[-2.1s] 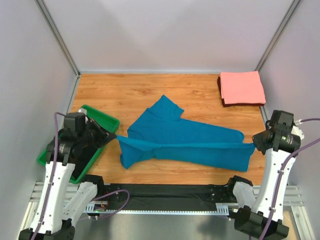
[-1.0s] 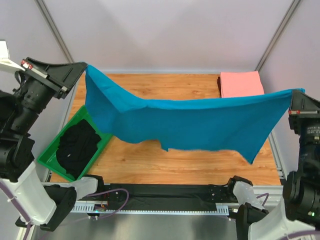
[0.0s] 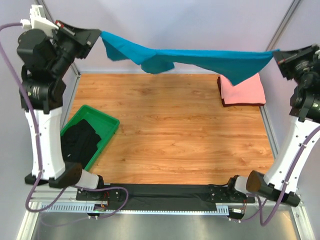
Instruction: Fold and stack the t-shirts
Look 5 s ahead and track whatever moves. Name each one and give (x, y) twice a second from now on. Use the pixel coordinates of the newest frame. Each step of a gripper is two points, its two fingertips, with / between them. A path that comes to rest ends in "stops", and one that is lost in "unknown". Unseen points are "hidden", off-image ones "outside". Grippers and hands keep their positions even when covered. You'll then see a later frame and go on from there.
teal t-shirt: (190, 59) (174, 102) (178, 128) (180, 130) (181, 129) (183, 129) (184, 130) (183, 134) (183, 138) (184, 139) (186, 138)
robot's left gripper: (100, 30)/(100, 30) (115, 122)/(115, 122) (114, 144)/(114, 144) (118, 145)/(118, 145) (121, 142)/(121, 142) (127, 127)/(127, 127) (132, 114)/(132, 114) (130, 162)/(130, 162) (132, 177)/(132, 177) (136, 171)/(136, 171) (136, 144)/(136, 144)
robot's right gripper: (277, 52)/(277, 52) (251, 118)/(251, 118) (252, 147)/(252, 147) (260, 155)/(260, 155) (266, 154)/(266, 154) (263, 154)/(263, 154) (262, 148)/(262, 148) (257, 155)/(257, 155) (259, 155)/(259, 155) (257, 157)/(257, 157) (252, 159)/(252, 159)

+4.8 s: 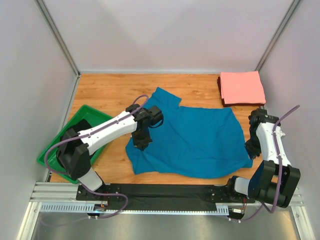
teal t-shirt: (186, 139) (186, 136) (186, 133) (186, 133) (186, 132) (186, 131) (186, 131) (186, 131) (186, 131) (187, 132) (189, 133)
robot's left gripper: (142, 150)/(142, 150) (141, 135)/(141, 135) (139, 129)/(139, 129) (139, 125)/(139, 125) (139, 123)/(139, 123) (137, 123)/(137, 123) (136, 123)/(136, 123) (137, 116)/(140, 116) (137, 151)/(140, 152) (130, 153)/(133, 154) (127, 146)/(131, 147)
robot's right gripper: (253, 159)/(253, 159) (252, 159)/(252, 159) (254, 158)/(254, 158) (252, 157)/(252, 157) (249, 152)/(249, 152) (249, 148)/(249, 148) (246, 143)/(246, 143) (247, 137)/(250, 141) (240, 155)/(243, 158) (244, 158)/(247, 160) (246, 149)/(250, 152)

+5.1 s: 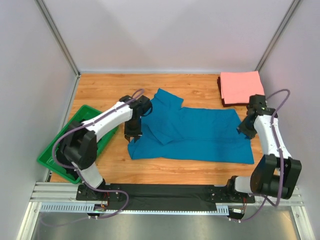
robot's left gripper: (130, 142)/(133, 142) (118, 143)/(122, 142) (116, 155)/(120, 153) (114, 156)/(118, 154) (113, 156)/(117, 154) (122, 142)/(122, 142) (130, 142)/(130, 142) (128, 146)/(128, 146) (125, 146)/(125, 146) (124, 138)/(124, 138) (135, 137)/(135, 137)
robot's right gripper: (240, 134)/(245, 138) (164, 122)/(170, 120) (147, 126)/(152, 123) (150, 124)/(151, 124) (154, 116)/(154, 116) (155, 116)/(155, 116) (154, 116)/(154, 116) (154, 116)/(154, 116) (160, 110)/(160, 110) (162, 110)/(162, 110) (167, 115)/(170, 115)

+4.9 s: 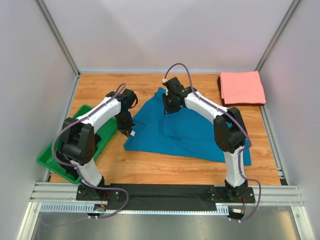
teal t-shirt: (187, 131) (187, 131) (187, 131) (187, 131) (187, 131) (187, 131) (185, 133) (181, 136) stops
robot's left gripper: (129, 136)/(129, 136) (135, 151)/(135, 151) (134, 154)/(134, 154) (139, 142)/(139, 142) (132, 153)/(132, 153) (133, 148)/(133, 148) (134, 152)/(134, 152) (132, 144)/(134, 144) (142, 114)/(145, 113) (142, 123)/(145, 122) (143, 122)/(146, 121)
robot's right gripper: (165, 113)/(168, 113) (165, 124)/(168, 123) (164, 130)/(168, 129) (167, 128)/(167, 128) (180, 121)/(181, 121) (190, 123)/(193, 123) (229, 146)/(231, 147) (228, 124)/(236, 129) (225, 114)/(232, 120) (229, 111)/(236, 118) (223, 111)/(229, 117)

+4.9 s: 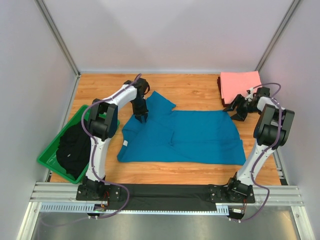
robot's right gripper: (224, 111)/(230, 117) (228, 99)/(231, 105) (229, 102)/(235, 108) (224, 111)/(230, 117) (229, 114)/(229, 114) (223, 122)/(223, 122) (216, 117)/(222, 119) (214, 119)/(219, 121) (218, 121)/(223, 124) (217, 122)/(221, 125) (224, 122)/(224, 122)

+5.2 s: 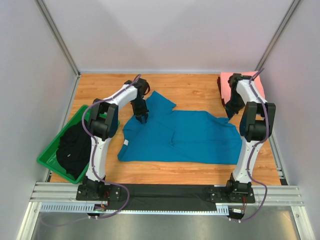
robot's left gripper: (143, 123)/(145, 122) (142, 109)/(146, 107) (143, 99)/(149, 98) (147, 95)/(152, 94) (152, 93)/(156, 92) (157, 92)/(157, 92) (154, 84)/(154, 84) (147, 87)/(147, 87) (140, 86)/(140, 86) (135, 102)/(135, 102) (132, 111)/(132, 111)
robot's right gripper: (231, 119)/(231, 119) (234, 115)/(234, 115) (233, 111)/(233, 111) (235, 111)/(235, 111) (234, 110)/(234, 110) (235, 110)/(235, 110) (236, 108)/(236, 108) (241, 113)/(241, 113) (243, 114)/(243, 114) (243, 128)/(243, 128) (244, 133)/(244, 133)

